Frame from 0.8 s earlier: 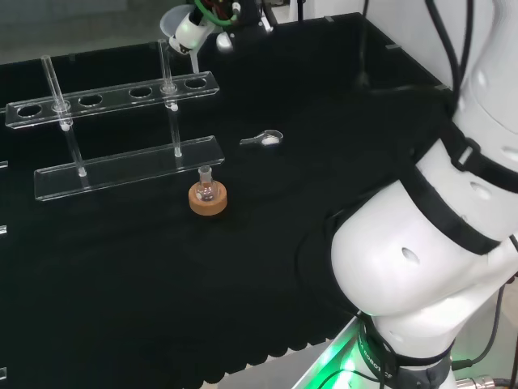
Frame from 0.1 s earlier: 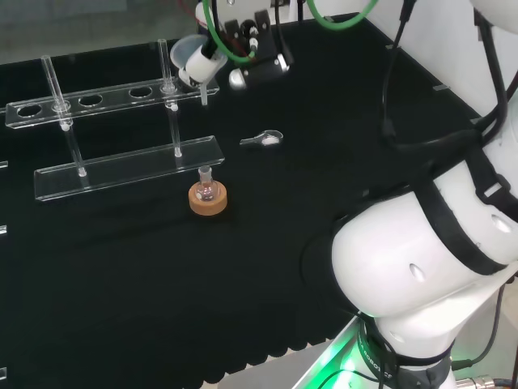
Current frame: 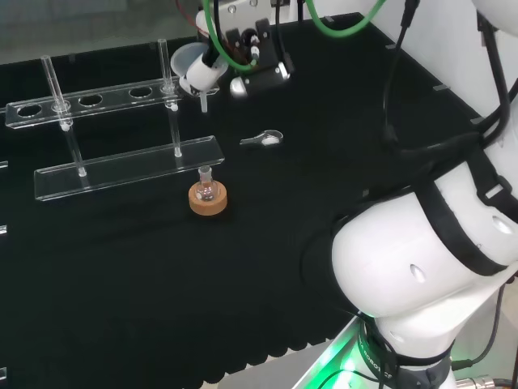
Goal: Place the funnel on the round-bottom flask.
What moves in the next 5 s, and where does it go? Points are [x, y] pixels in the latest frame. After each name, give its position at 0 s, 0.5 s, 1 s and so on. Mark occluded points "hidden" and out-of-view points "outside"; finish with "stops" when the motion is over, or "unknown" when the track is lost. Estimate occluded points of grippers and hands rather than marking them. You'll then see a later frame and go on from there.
translucent plastic funnel: [194, 71] [191, 98] [191, 122] [196, 126] [199, 130] [197, 135] [200, 139] [202, 143] [203, 148] [202, 151] [200, 152]
robot's hand: [206, 74] [201, 101] [198, 124] [193, 124] [197, 129] [202, 134] [200, 135] [208, 143] [197, 146] [195, 150] [204, 154]

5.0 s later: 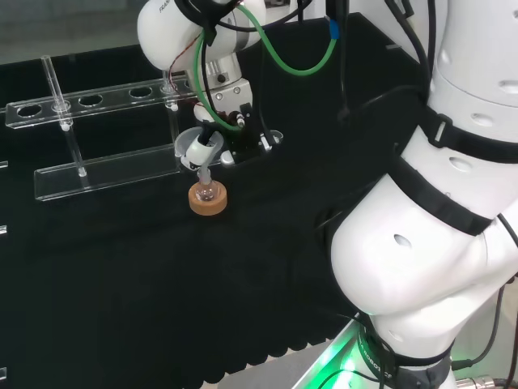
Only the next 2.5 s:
robot's hand: [204, 154] [211, 155] [210, 157] [192, 150] [184, 134] [189, 108]

